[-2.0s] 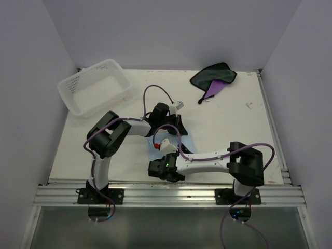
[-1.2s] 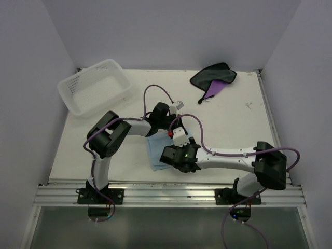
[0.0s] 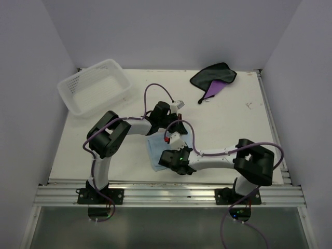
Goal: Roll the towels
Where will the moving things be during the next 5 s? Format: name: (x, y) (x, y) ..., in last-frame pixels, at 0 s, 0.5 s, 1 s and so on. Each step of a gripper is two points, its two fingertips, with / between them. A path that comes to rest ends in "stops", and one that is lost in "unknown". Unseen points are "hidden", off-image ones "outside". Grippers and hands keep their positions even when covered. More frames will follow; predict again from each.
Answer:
robot's right gripper: (190, 154)/(192, 153) (185, 157)/(186, 156) (183, 166)/(188, 161) (176, 171)/(182, 166) (192, 149)/(199, 150) (189, 148)/(197, 152) (186, 149)/(196, 153) (184, 149)/(198, 153) (188, 144)/(201, 149) (185, 145)/(196, 150) (181, 143)/(191, 147)

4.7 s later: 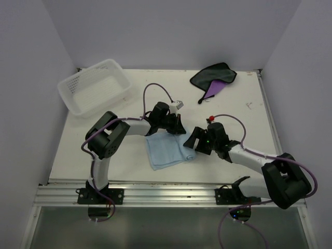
light blue towel: (170, 150) (169, 150) (169, 149) (169, 149) (170, 150) (172, 151) (173, 152) (173, 153) stops
robot's left gripper: (185, 132)/(185, 132) (185, 132)/(185, 132) (185, 131)/(185, 131) (184, 132)/(184, 132) (185, 129)/(185, 129) (186, 128)/(186, 128) (188, 130)/(188, 130) (187, 134)/(187, 134) (185, 139)/(185, 139) stops
robot's right gripper: (184, 145)/(195, 149) (179, 143)/(189, 146) (179, 142)/(187, 144) (178, 147)/(186, 147) (185, 148)/(191, 147) (188, 150)/(194, 147) (184, 151)/(190, 147) (183, 151)/(189, 147) (183, 153)/(189, 148) (184, 154)/(190, 148) (183, 158)/(192, 151)

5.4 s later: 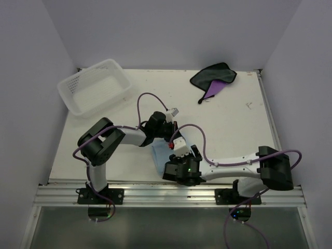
robot's right gripper: (184, 161)/(197, 155) (188, 163)/(197, 161) (194, 165)/(197, 166) (194, 163)/(200, 166) (193, 159)/(197, 162) (194, 161)/(194, 161) stops

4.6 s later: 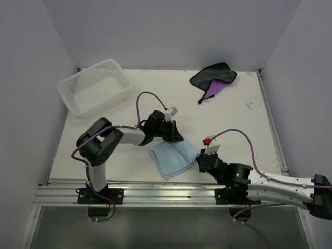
light blue towel: (174, 157) (174, 157) (172, 156) (169, 155) (167, 153) (165, 154) stops
robot's left gripper: (183, 139)/(183, 139) (182, 139)/(182, 139) (182, 139)/(182, 139) (182, 139)/(182, 139) (180, 140)/(180, 140) (177, 141)/(177, 141) stops
robot's right gripper: (197, 159)/(197, 159) (195, 161)/(195, 161) (194, 160)/(194, 160) (185, 164)/(185, 164) (179, 167)/(179, 167) (170, 175)/(176, 169) (172, 163)/(182, 158) (181, 158)/(191, 159) (174, 160)/(184, 161) (176, 162)/(178, 161) (176, 161)/(178, 160)

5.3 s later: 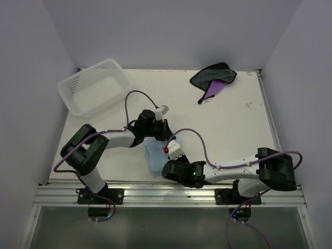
light blue towel: (163, 156) (160, 156) (158, 158) (158, 161) (157, 163) (157, 164) (157, 164) stops
robot's left gripper: (175, 137)/(175, 137) (175, 133)/(175, 133) (174, 135)/(174, 135) (170, 142)/(170, 142) (169, 144)/(169, 144) (167, 148)/(167, 148) stops
robot's right gripper: (177, 161)/(179, 160) (172, 164)/(173, 163) (167, 167)/(168, 166) (167, 169)/(168, 168) (166, 170)/(166, 169) (164, 171)/(165, 169) (161, 175)/(164, 169) (158, 183)/(163, 176) (163, 160)/(170, 156) (163, 165)/(172, 164) (159, 167)/(164, 166)

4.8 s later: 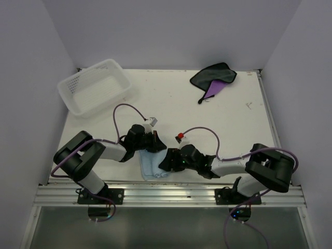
robot's left gripper: (166, 147)/(166, 147) (165, 146)/(165, 146) (165, 141)/(165, 141) (166, 140)/(166, 140) (167, 139)/(167, 139) (167, 143)/(167, 143) (164, 151)/(164, 151) (162, 153)/(162, 153) stops
robot's right gripper: (159, 167)/(167, 166) (161, 165)/(164, 165) (163, 168)/(166, 166) (163, 166)/(166, 164) (163, 165)/(165, 162) (162, 165)/(163, 162) (163, 165)/(164, 163) (164, 168)/(165, 161) (162, 171)/(169, 162) (158, 171)/(166, 163) (170, 154)/(170, 154)

